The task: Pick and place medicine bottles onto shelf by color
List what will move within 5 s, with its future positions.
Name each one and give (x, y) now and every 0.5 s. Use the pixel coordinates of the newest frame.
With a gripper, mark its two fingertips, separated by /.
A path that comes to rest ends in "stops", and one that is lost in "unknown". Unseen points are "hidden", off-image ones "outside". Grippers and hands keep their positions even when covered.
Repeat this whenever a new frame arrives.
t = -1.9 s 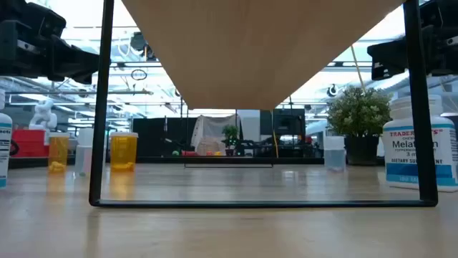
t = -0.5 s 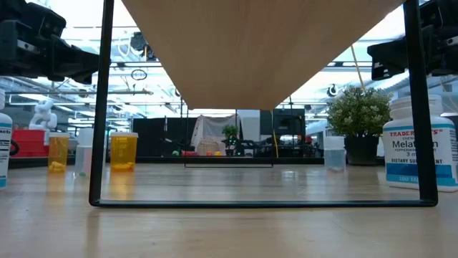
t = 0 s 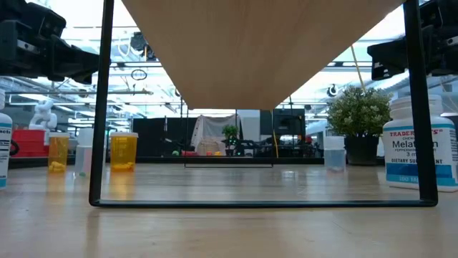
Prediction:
left gripper: (110, 62)/(106, 65) (110, 62)/(106, 65) (110, 62)/(106, 65) (110, 62)/(106, 65) (110, 62)/(106, 65) (110, 59)/(106, 62) (110, 38)/(106, 42) (111, 1)/(107, 4) outside outside outside
right gripper: (368, 49)/(373, 54) (368, 49)/(373, 54) (368, 49)/(373, 54) (368, 49)/(373, 54) (368, 49)/(373, 54) (368, 49)/(373, 54) (368, 49)/(373, 54) (368, 48)/(373, 53) (368, 38)/(373, 43) (368, 28)/(373, 33) (368, 20)/(373, 26)

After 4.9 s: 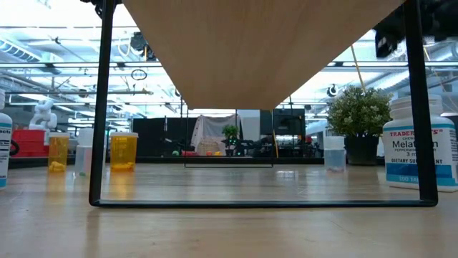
left gripper: outside outside (135, 30)/(113, 40) (127, 68)/(109, 70) (122, 104)/(106, 100) (128, 125)/(122, 124) (128, 135)/(136, 131) (124, 140)/(131, 136) (121, 145)/(129, 140) (121, 145)/(129, 141) (125, 142)/(131, 137)

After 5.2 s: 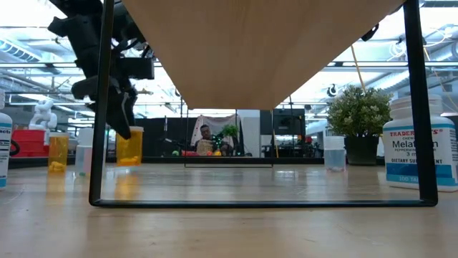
wide amber pill bottle with white cap: (130, 146) (140, 103) hidden hidden hidden hidden hidden hidden hidden hidden hidden
left gripper: (127, 139)/(133, 135) (138, 93)/(144, 89) outside outside outside outside outside outside outside outside outside

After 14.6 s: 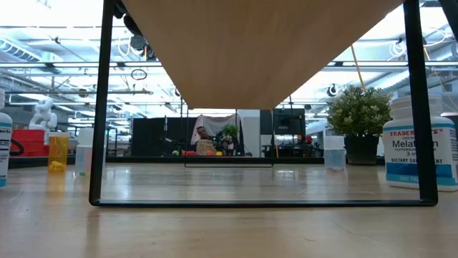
left gripper: outside outside outside outside outside outside outside outside outside (35, 67)/(0, 58) (29, 83)/(0, 74)

